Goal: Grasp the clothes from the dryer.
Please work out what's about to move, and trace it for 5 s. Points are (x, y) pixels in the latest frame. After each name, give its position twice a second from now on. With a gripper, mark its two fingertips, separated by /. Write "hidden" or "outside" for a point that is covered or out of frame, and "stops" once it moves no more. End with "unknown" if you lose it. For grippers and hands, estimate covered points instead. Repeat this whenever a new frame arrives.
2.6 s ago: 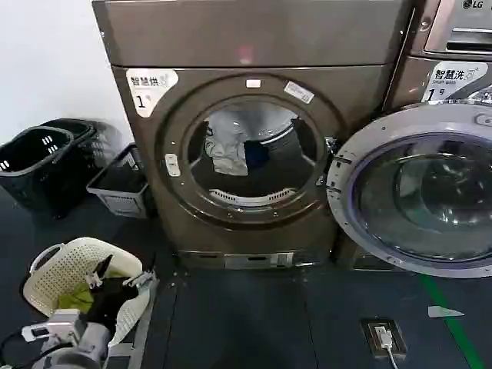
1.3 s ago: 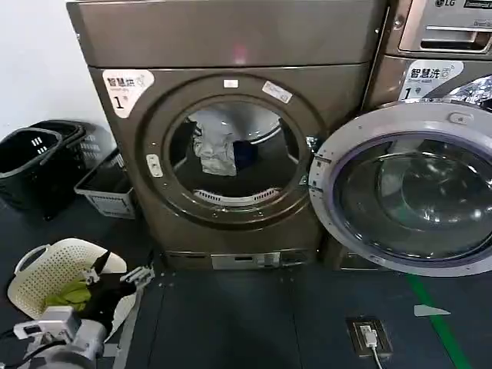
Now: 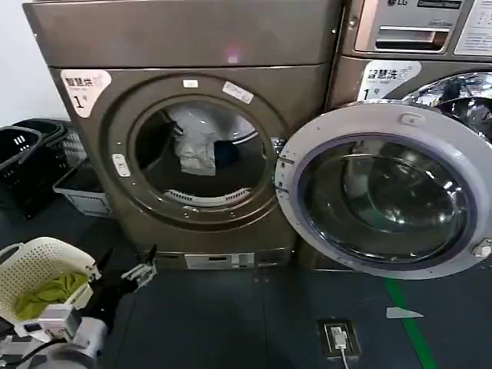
light grey garment: (195, 150) (189, 150) (182, 150) (183, 152) (182, 155) (179, 161) (177, 168) (174, 175) (171, 182) (168, 190) (168, 200)
black two-finger gripper: (113, 248)/(155, 245) (118, 245)/(161, 245) (123, 243)/(166, 244) (126, 240)/(169, 242) stops

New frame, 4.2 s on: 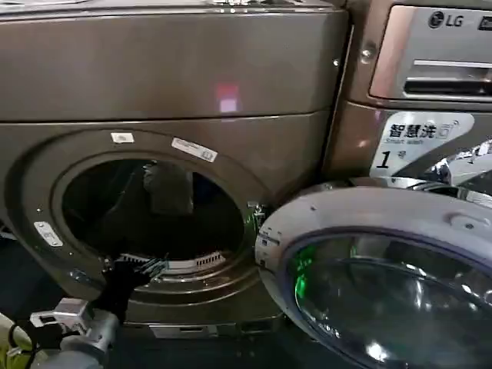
light grey garment: (169, 184) (168, 194) (168, 205) (168, 212) hidden hidden hidden hidden hidden hidden hidden
black two-finger gripper: (125, 238)/(168, 240) (125, 237)/(168, 239) (125, 236)/(168, 239) (125, 236)/(168, 238) (125, 234)/(167, 236) (124, 225)/(164, 227) (128, 207)/(161, 209) (135, 193)/(163, 194) (135, 194)/(161, 195) (138, 198)/(161, 200) (141, 202)/(163, 203)

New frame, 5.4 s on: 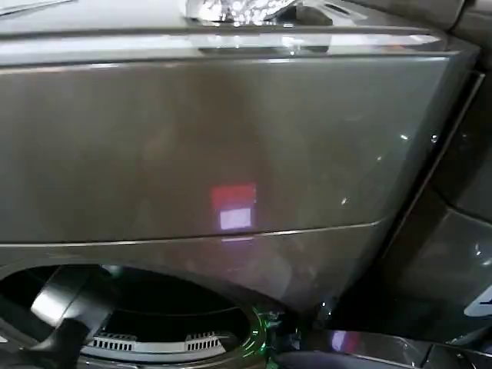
black two-finger gripper: (143, 204)/(165, 206) (144, 206)/(165, 207) (145, 207)/(165, 208) (147, 208)/(163, 209) (151, 208)/(159, 209) (153, 206)/(156, 207) (150, 203)/(153, 204) (146, 199)/(149, 200) (148, 196)/(151, 197) (158, 197)/(161, 198) (165, 199)/(168, 199)

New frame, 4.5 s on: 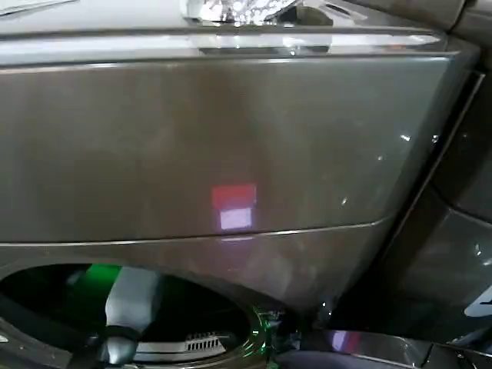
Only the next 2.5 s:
black two-finger gripper: (158, 197)/(161, 198) (165, 199)/(168, 199) (169, 200)/(172, 201) stops

